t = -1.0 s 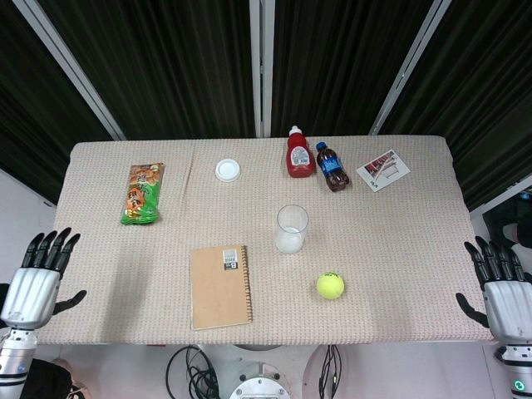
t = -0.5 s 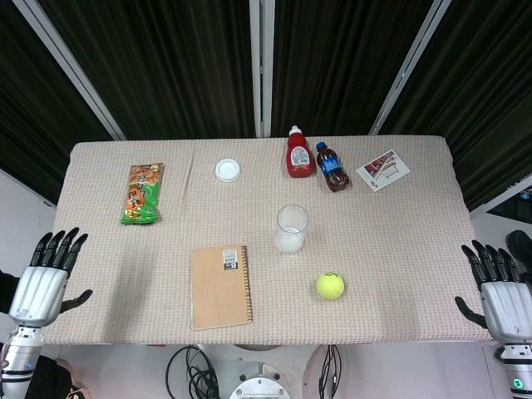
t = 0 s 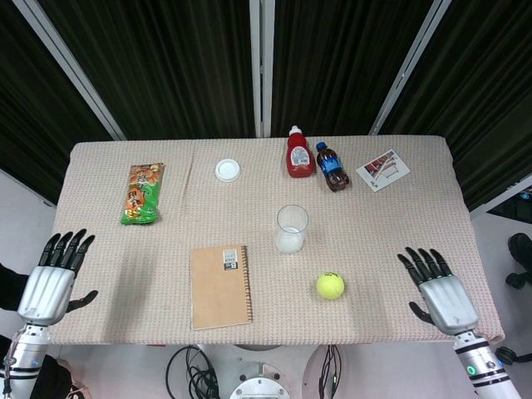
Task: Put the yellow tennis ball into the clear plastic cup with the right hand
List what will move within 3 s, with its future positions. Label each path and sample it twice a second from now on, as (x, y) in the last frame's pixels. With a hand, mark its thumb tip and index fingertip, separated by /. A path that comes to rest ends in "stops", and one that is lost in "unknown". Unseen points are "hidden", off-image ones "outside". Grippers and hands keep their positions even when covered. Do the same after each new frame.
yellow tennis ball: (330, 286) (330, 286) (330, 285) (339, 268) (324, 221) (293, 216) (291, 228)
left robot hand: (96, 293)/(93, 237) (91, 294)/(86, 238) (86, 294)/(81, 238) stops
right robot hand: (411, 303)/(399, 255) (351, 307)/(330, 266) (330, 299)/(309, 262) (338, 283)/(326, 259) (322, 236)/(313, 209) (292, 231)/(282, 204) (293, 236)/(275, 186)

